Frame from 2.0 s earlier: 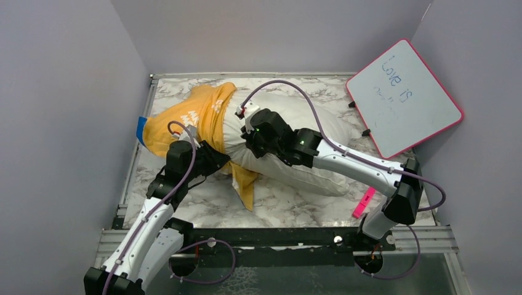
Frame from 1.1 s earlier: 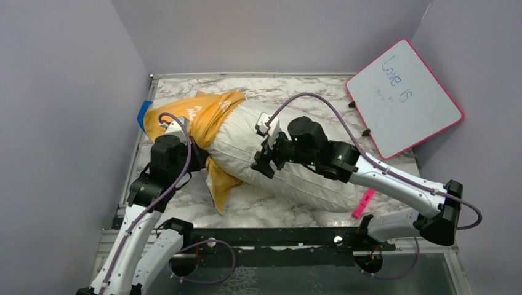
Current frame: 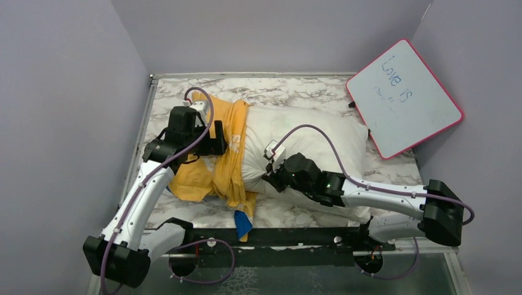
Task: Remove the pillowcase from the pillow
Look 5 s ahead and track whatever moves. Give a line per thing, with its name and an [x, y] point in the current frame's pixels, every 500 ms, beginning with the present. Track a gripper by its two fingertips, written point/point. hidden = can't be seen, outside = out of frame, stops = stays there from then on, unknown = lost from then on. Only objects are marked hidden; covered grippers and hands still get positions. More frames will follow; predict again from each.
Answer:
white pillow: [285, 156] [285, 156] [285, 163] [286, 165] [290, 172] [291, 177] [292, 178] [293, 172] [294, 165] stops
yellow pillowcase: [214, 159] [212, 156] [214, 166] [212, 171] [217, 179] [219, 182] [219, 179] [219, 170] [221, 163] stops
robot's left gripper: [205, 145]/[227, 145] [185, 140]/[185, 140] [182, 128]/[206, 124] [212, 129]/[220, 127] [212, 134]/[212, 134] [203, 137]/[220, 137] [213, 128]/[213, 128] [169, 109]/[169, 109] [175, 137]/[198, 130] [205, 161]/[219, 153] [198, 149]/[198, 149]
robot's right gripper: [264, 175]/[264, 175] [268, 181]/[268, 181] [267, 200]/[267, 198] [266, 206]/[271, 189] [254, 107]/[274, 96] [260, 143]/[260, 142] [265, 144]/[265, 143] [277, 122]/[277, 122] [278, 113]/[279, 113] [269, 122]/[282, 114] [281, 153]/[281, 153]

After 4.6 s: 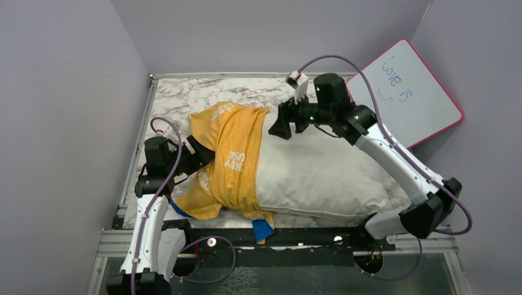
white pillow: [294, 164] [292, 163] [290, 161] [290, 161] [290, 161] [289, 161] [287, 161] [282, 160] [280, 159] [283, 152] [292, 140]
yellow pillowcase: [226, 165] [226, 163] [225, 161] [225, 161] [225, 161] [219, 162] [208, 162] [204, 162] [206, 164] [213, 164] [221, 159]
robot's left gripper: [207, 160]/[218, 153] [192, 146]/[192, 146] [164, 152]/[187, 142] [183, 157]/[192, 141] [209, 158]/[211, 149] [173, 129]/[173, 129] [150, 140]/[150, 140] [166, 140]/[166, 140] [189, 147]/[189, 147] [195, 150]/[195, 150] [198, 152]/[198, 152]
robot's right gripper: [268, 131]/[281, 121] [281, 153]/[281, 153] [280, 151]/[280, 151] [280, 152]/[280, 152] [278, 153]/[278, 153] [278, 154]/[278, 154] [276, 153]/[276, 153] [274, 148]/[288, 143] [336, 135]/[361, 141] [327, 136]/[327, 136] [342, 103]/[342, 103]

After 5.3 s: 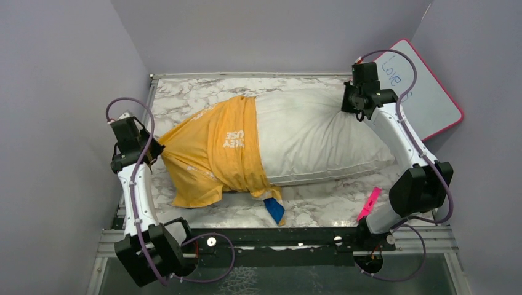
white pillow: [298, 139] [292, 142] [290, 141] [287, 127] [285, 124] [283, 121] [282, 118] [283, 116] [282, 112] [281, 112] [284, 115]
yellow pillowcase: [219, 152] [217, 157] [217, 157] [215, 138] [214, 135] [213, 131] [214, 131] [217, 131] [215, 124] stops
robot's left gripper: [159, 147]/[159, 147] [167, 156]/[169, 154] [166, 155]/[180, 141] [176, 165]/[188, 150] [187, 155]/[197, 141] [197, 150]/[197, 150] [181, 152]/[190, 144] [198, 170]/[207, 159] [207, 170]/[216, 162] [198, 162]/[198, 162] [144, 151]/[144, 151]
robot's right gripper: [346, 107]/[346, 107] [327, 101]/[341, 102] [276, 181]/[281, 159] [272, 142]/[272, 142] [270, 129]/[270, 129] [271, 127]/[271, 127] [269, 128]/[269, 128] [271, 123]/[271, 123] [269, 117]/[269, 117] [270, 117]/[270, 117] [279, 123]/[279, 123]

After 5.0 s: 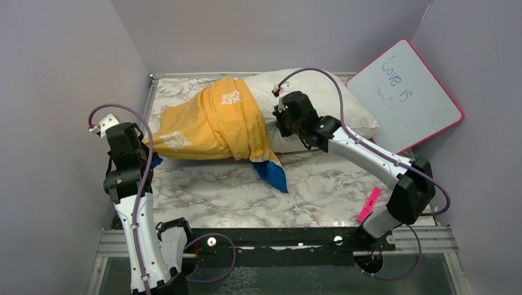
white pillow: [285, 115] [286, 124] [287, 137] [287, 137] [287, 137] [289, 137] [290, 137] stops
yellow pillowcase: [216, 126] [216, 141] [216, 160] [215, 160] [214, 160] [214, 162] [215, 164] [217, 162] stops
robot's left gripper: [141, 152]/[141, 152] [122, 161]/[141, 146] [180, 149]/[196, 137] [176, 127]/[182, 108] [185, 122]/[191, 109] [148, 120]/[148, 120] [156, 128]/[160, 118] [178, 145]/[189, 132] [196, 163]/[204, 152] [182, 154]/[182, 154] [161, 150]/[164, 147]
robot's right gripper: [280, 124]/[280, 124] [287, 138]/[287, 138] [289, 169]/[289, 169] [289, 170]/[289, 170] [290, 169]/[290, 169] [294, 163]/[294, 163] [292, 163]/[292, 163] [290, 161]/[290, 161] [288, 160]/[288, 160] [291, 155]/[291, 155] [291, 153]/[291, 153]

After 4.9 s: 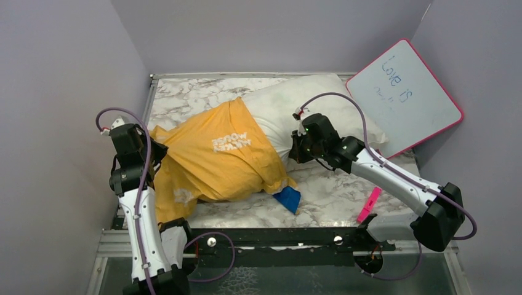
yellow pillowcase: [219, 158] [216, 158] [213, 158] [211, 158] [211, 158] [207, 153] [202, 152] [201, 156] [200, 164] [196, 169] [197, 173]
robot's left gripper: [163, 146]/[163, 146] [180, 137]/[193, 129] [225, 134]/[239, 132] [262, 172]/[279, 171] [255, 179]/[268, 175] [250, 172]/[250, 172] [231, 172]/[231, 172] [222, 177]/[225, 176] [224, 151]/[249, 150] [206, 146]/[206, 146] [208, 157]/[208, 157]
robot's right gripper: [291, 154]/[291, 154] [287, 151]/[287, 151] [284, 150]/[284, 150] [285, 150]/[285, 150] [286, 150]/[286, 150] [287, 146]/[287, 146] [290, 141]/[290, 141] [293, 150]/[293, 150] [293, 160]/[293, 160] [294, 160]/[294, 160] [282, 161]/[289, 155]

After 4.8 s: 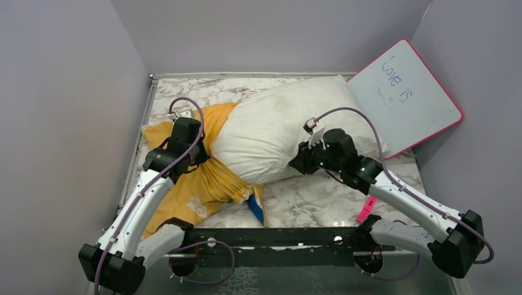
white pillow: [292, 134] [295, 139] [298, 145] [313, 166] [316, 172] [316, 172] [310, 167] [308, 155] [306, 144] [304, 133] [302, 130]
yellow pillowcase: [195, 171] [199, 174] [203, 177] [225, 198] [233, 207] [232, 207] [226, 201] [216, 190] [207, 179] [199, 170] [202, 172]
robot's left gripper: [205, 153]/[205, 153] [214, 164]/[214, 164] [212, 170]/[222, 166] [212, 130]/[234, 125] [243, 161]/[245, 161] [239, 153]/[239, 153] [237, 145]/[237, 145] [222, 128]/[222, 128] [199, 122]/[199, 122] [153, 131]/[175, 121] [190, 153]/[208, 145]
robot's right gripper: [289, 163]/[293, 160] [253, 107]/[268, 98] [253, 115]/[261, 112] [277, 143]/[277, 143] [277, 146]/[277, 145] [269, 141]/[280, 129] [260, 151]/[261, 148] [261, 127]/[261, 127] [268, 116]/[268, 116] [279, 92]/[279, 92] [268, 87]/[280, 83]

